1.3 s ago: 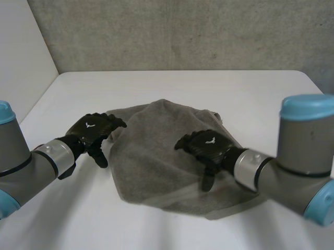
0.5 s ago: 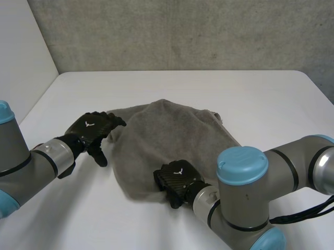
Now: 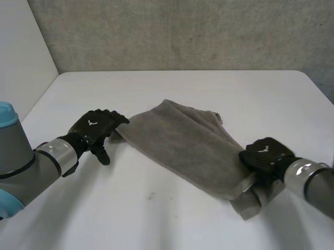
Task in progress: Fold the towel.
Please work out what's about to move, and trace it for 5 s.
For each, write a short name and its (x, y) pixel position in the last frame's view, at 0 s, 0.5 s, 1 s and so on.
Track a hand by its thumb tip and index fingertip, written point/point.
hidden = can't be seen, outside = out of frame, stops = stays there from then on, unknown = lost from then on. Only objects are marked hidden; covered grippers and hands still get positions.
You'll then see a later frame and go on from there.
gray towel: (196, 149) (205, 148) (214, 146) (218, 145) (198, 147) (172, 79) (175, 96) (185, 136) (184, 133) (182, 130) (181, 132)
left robot hand: (107, 163)/(128, 122) (110, 145)/(126, 116) (113, 127)/(124, 109) (111, 109)/(118, 101) (94, 93)/(102, 86) (69, 39)/(76, 33) (77, 82)/(84, 75) (90, 128)/(97, 120) (86, 113)/(93, 105) (81, 99)/(88, 91) (76, 107)/(84, 99)
right robot hand: (261, 183)/(245, 168) (274, 169)/(260, 155) (287, 155)/(275, 142) (296, 139)/(285, 128) (289, 115)/(275, 109) (279, 59)/(263, 51) (277, 104)/(251, 84) (264, 167)/(234, 132) (251, 180)/(228, 142) (253, 183)/(236, 153) (273, 165)/(259, 146)

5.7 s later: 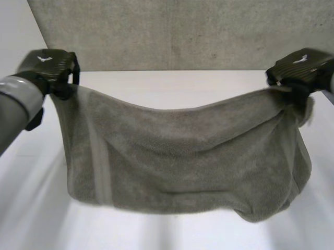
gray towel: (183, 153) (163, 69) (173, 117) (178, 129) (180, 125) (187, 154) (188, 145) (187, 144) (187, 142) (185, 141) (230, 146)
left robot hand: (65, 97)/(75, 86) (59, 56)/(69, 46) (76, 113)/(84, 105) (74, 128)/(82, 120) (65, 127)/(74, 118) (56, 165)/(68, 151) (91, 122)/(97, 113) (93, 122)/(100, 94) (94, 126)/(103, 82) (96, 142)/(105, 95) (94, 148)/(103, 99)
right robot hand: (293, 101)/(274, 87) (272, 73)/(255, 56) (253, 146)/(236, 128) (271, 156)/(254, 139) (300, 144)/(281, 127) (321, 180)/(287, 160) (277, 137)/(259, 123) (275, 122)/(257, 95) (277, 117)/(259, 82) (290, 151)/(275, 131) (333, 138)/(327, 118)

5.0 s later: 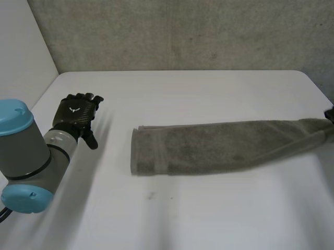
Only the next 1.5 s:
gray towel: (230, 146) (190, 146) (182, 147) (182, 147)
right robot hand: (333, 138)/(327, 118) (175, 164)/(161, 146) (199, 168)/(183, 151) (241, 168)/(224, 151)

